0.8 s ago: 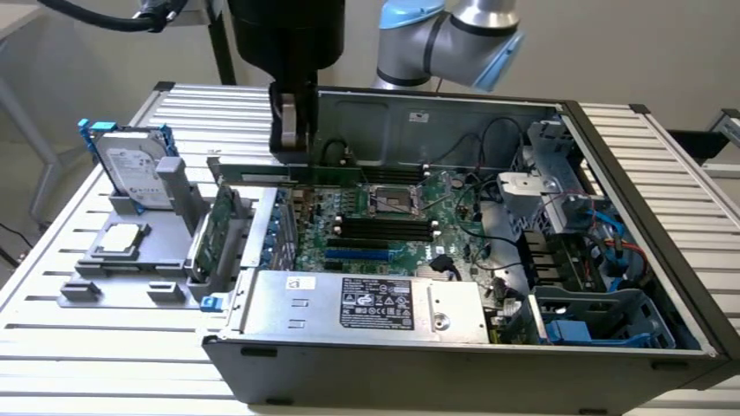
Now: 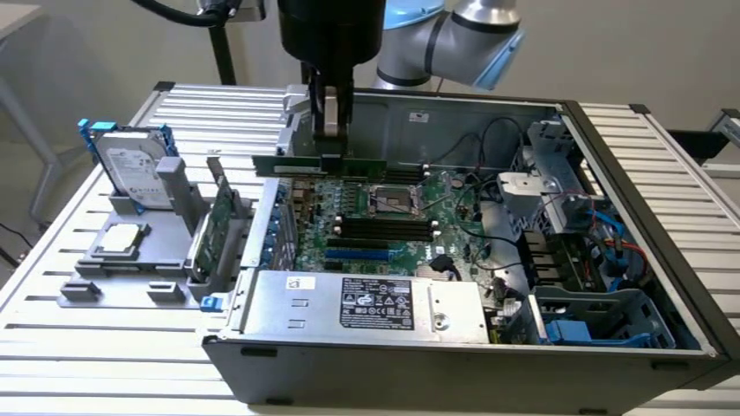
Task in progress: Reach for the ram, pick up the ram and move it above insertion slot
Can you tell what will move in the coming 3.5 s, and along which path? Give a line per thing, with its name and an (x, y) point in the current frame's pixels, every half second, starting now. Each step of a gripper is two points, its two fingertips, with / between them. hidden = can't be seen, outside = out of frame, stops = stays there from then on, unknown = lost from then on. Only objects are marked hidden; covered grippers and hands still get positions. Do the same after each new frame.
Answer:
green RAM stick: (319, 168) (331, 160) (342, 153) (354, 146) (365, 139) (376, 137) (387, 134) (393, 133)
gripper: (339, 166)/(339, 169) (351, 159)/(351, 161) (361, 151)/(361, 153) (371, 144)/(371, 146) (381, 138)/(381, 140) (390, 134)/(391, 136) (401, 132)/(402, 134) (409, 132)/(410, 134)

